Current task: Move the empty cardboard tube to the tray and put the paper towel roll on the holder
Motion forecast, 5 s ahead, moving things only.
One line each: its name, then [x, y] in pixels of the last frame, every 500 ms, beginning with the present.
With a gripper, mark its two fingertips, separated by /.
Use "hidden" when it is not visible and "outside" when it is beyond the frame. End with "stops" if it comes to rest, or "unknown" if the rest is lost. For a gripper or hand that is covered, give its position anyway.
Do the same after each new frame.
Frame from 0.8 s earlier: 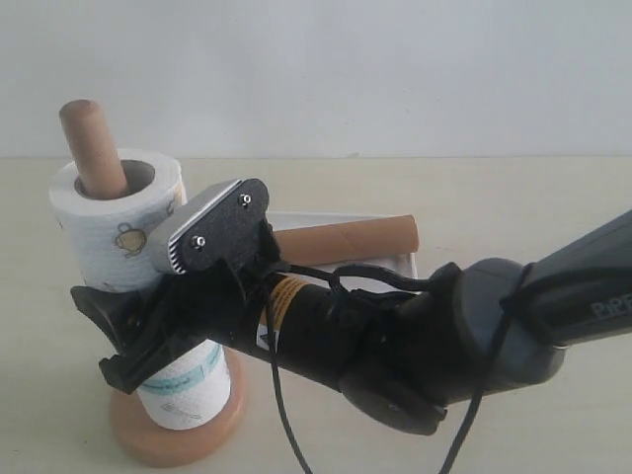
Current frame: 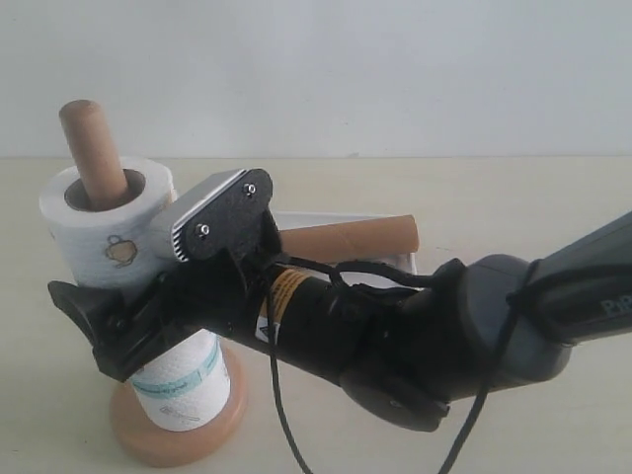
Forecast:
robot's right gripper: [49, 287]/[148, 214] [21, 220]/[145, 134] [116, 182]/[240, 89] [313, 125]/[317, 122] [321, 120]/[325, 117] [591, 139]/[595, 137] outside outside outside outside outside

